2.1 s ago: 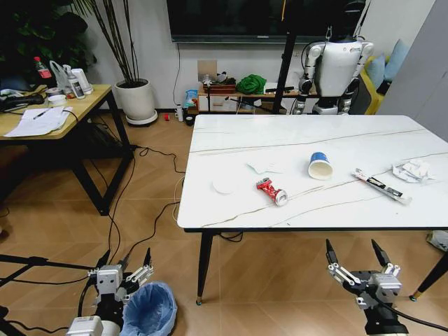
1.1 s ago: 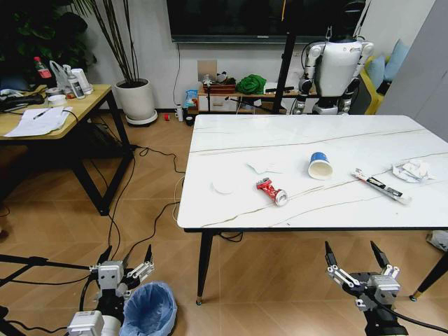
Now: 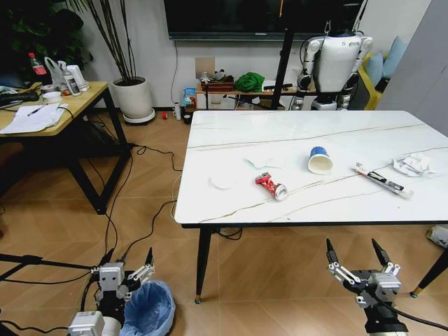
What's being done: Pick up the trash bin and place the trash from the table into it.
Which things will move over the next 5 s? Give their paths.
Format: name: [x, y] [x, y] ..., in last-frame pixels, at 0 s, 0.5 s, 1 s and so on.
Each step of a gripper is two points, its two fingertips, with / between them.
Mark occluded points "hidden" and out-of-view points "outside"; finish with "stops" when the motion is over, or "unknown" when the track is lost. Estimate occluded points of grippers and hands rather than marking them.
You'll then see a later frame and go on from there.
trash bin with blue liner: [147, 312] [146, 310] [144, 309] [143, 307] [142, 306] [140, 306] [139, 304] [137, 303] [135, 302] [133, 300] [130, 299]
crushed red soda can: [272, 187] [273, 182] [274, 177] [275, 172] [277, 167] [278, 161] [280, 155] [281, 149] [282, 143] [284, 136] [286, 129]
round white plastic lid: [223, 179] [223, 174] [223, 169] [223, 165] [223, 159] [223, 154] [223, 148] [224, 142] [224, 135] [224, 129] [224, 122]

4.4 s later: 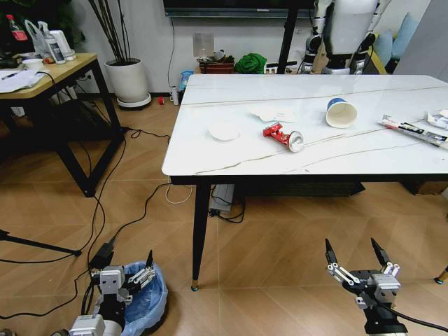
trash bin with blue liner: [133, 300] [131, 299] [129, 297] [127, 296] [127, 296] [127, 296] [127, 296] [128, 296] [129, 293] [141, 286] [157, 278]
crushed red soda can: [283, 138] [285, 131] [287, 123] [289, 116] stops
round white plastic lid: [224, 130] [224, 124] [225, 117] [225, 110] stops
robot's left gripper: [113, 255]/[148, 252] [112, 259]/[147, 257] [111, 261]/[146, 258] [110, 270]/[143, 266] [89, 302]/[122, 293] [75, 303]/[108, 291] [81, 289]/[106, 281] [91, 290]/[101, 286] [97, 292]/[98, 292] [104, 283]/[104, 283] [123, 264]/[123, 264]
robot's right gripper: [367, 239]/[329, 241] [365, 238]/[327, 241] [366, 238]/[328, 240] [358, 238]/[321, 240] [340, 242]/[306, 245] [342, 244]/[309, 245] [343, 243]/[310, 245] [345, 243]/[311, 244] [345, 242]/[311, 244] [348, 241]/[313, 243] [356, 243]/[321, 244]

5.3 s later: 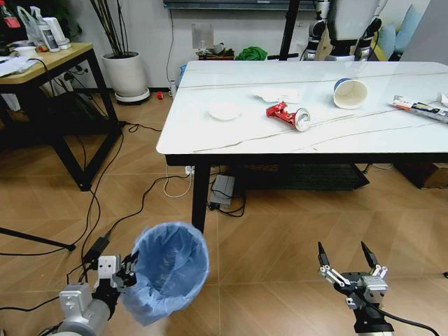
trash bin with blue liner: [167, 273] [188, 278] [209, 284] [213, 285] [215, 291] [221, 292] [225, 292] stops
crushed red soda can: [288, 116] [288, 116] [288, 116] [288, 116] [288, 116] [289, 117] [290, 119] [293, 125] [292, 132] [290, 139] [288, 146]
round white plastic lid: [225, 110] [225, 110] [225, 110] [225, 110] [225, 110] [225, 111] [227, 113] [231, 118] [231, 125] [230, 132] [229, 139]
robot's left gripper: [135, 253]/[135, 253] [151, 250]/[151, 250] [173, 260]/[173, 260] [181, 263]/[181, 263] [178, 263]/[178, 263] [189, 270]/[190, 270] [190, 267]/[190, 267] stops

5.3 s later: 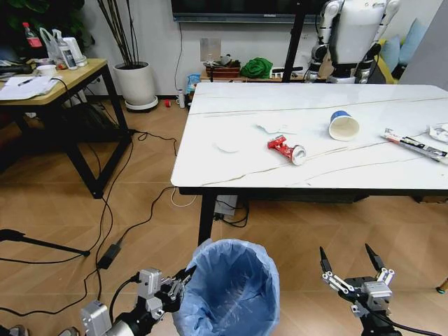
trash bin with blue liner: [227, 292] [227, 292] [227, 292] [228, 292] [228, 292] [229, 293] [230, 293] [221, 288] stops
crushed red soda can: [287, 150] [285, 156] [283, 162] [282, 167] [281, 173] [279, 178] [279, 182] stops
round white plastic lid: [229, 143] [229, 149] [228, 154] [228, 160] [228, 165] [228, 170] [228, 174] stops
robot's right gripper: [362, 245]/[323, 249] [362, 245]/[323, 249] [362, 245]/[323, 249] [361, 245]/[323, 249] [360, 245]/[322, 250] [360, 246]/[322, 250] [360, 246]/[322, 250] [361, 245]/[322, 250] [363, 243]/[324, 247] [391, 225]/[349, 222] [390, 223]/[348, 220]

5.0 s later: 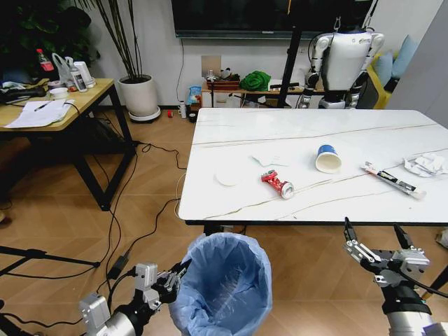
crushed red soda can: [278, 185] [278, 185] [278, 185] [278, 185] [278, 185] [278, 184] [280, 180] [281, 176] [270, 185] [241, 214] [227, 248]
robot's left gripper: [187, 262]/[187, 262] [190, 265]/[190, 265] [188, 271]/[188, 271] [180, 272]/[180, 272] [178, 272]/[178, 272] [179, 270]/[179, 270] [178, 269]/[178, 269] [178, 268]/[178, 268] [182, 269]/[182, 269] [182, 263]/[182, 263] [181, 261]/[181, 261]
robot's right gripper: [390, 223]/[348, 220] [394, 217]/[352, 217] [365, 190]/[332, 194] [319, 183]/[293, 188] [307, 175]/[284, 179] [297, 181]/[275, 185] [294, 184]/[274, 188] [290, 186]/[279, 188] [290, 172]/[278, 176] [257, 214]/[246, 227] [245, 242]/[236, 259]

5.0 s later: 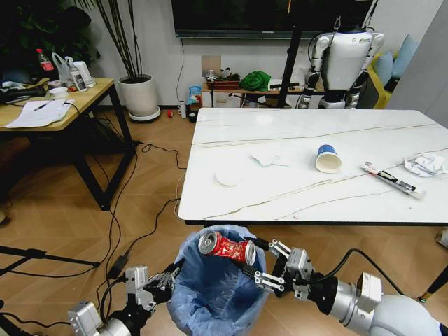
trash bin with blue liner: [218, 281] [220, 283] [221, 285] [222, 289] [215, 288] [215, 286] stops
crushed red soda can: [227, 248] [227, 270] [227, 292] [227, 310] [220, 306] [220, 303] stops
round white plastic lid: [228, 177] [228, 177] [228, 177] [228, 177] [228, 177] [228, 177] [228, 177] [227, 177] [229, 177] [229, 182] [229, 191]
robot's left gripper: [181, 261]/[181, 261] [183, 263]/[183, 263] [182, 266]/[182, 266] [183, 271]/[183, 271] [176, 267]/[177, 267] [176, 265]/[176, 265] [176, 265]/[176, 265] [176, 265]/[176, 265] [176, 265]/[176, 265] [176, 265]/[176, 265] [179, 263]/[179, 263]
robot's right gripper: [245, 242]/[236, 259] [251, 242]/[235, 272] [270, 188]/[249, 207] [272, 170]/[252, 184] [244, 163]/[225, 176] [229, 172]/[210, 187] [231, 169]/[212, 182] [228, 173]/[215, 183] [228, 179]/[221, 184] [227, 183]/[227, 183] [239, 171]/[239, 171]

